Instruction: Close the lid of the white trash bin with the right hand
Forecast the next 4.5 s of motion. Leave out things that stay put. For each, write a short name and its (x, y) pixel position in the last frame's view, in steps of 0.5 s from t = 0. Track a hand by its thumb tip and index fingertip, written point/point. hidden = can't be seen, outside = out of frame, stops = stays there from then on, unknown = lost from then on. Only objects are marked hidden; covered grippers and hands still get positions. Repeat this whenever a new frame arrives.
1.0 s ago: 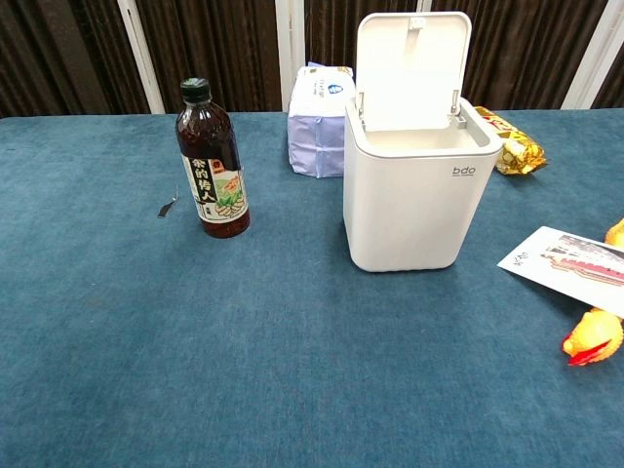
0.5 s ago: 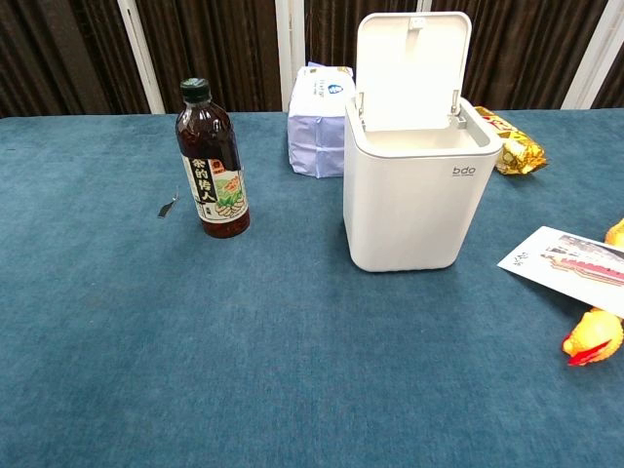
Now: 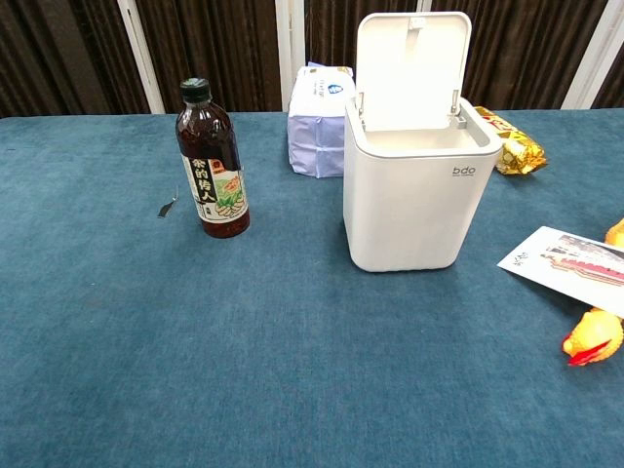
white trash bin lid: (411, 71) (411, 71) (412, 71) (414, 71) (421, 81) (422, 108) (422, 122) stops
right robot hand: outside outside outside (483, 20)/(451, 13) (497, 37)/(451, 38) (511, 96)/(451, 100) (508, 130)/(446, 129) (514, 106)/(459, 85) (536, 48)/(488, 4) outside

